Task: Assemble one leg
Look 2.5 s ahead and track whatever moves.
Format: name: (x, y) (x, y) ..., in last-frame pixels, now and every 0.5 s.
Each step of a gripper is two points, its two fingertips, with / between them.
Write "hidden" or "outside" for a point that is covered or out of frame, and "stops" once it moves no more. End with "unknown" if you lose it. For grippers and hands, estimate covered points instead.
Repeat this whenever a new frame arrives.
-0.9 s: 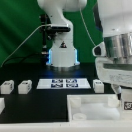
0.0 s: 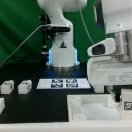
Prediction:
white square tabletop: (98, 110) (98, 110) (98, 110) (98, 110) (96, 109) (96, 109)
white table leg with tag: (128, 105) (128, 105) (128, 105) (127, 105) (121, 105) (121, 105)
gripper: (121, 102)/outside (120, 102)/outside (115, 103)/outside (120, 103)/outside (116, 102)/(129, 104) (114, 102)/(131, 105)

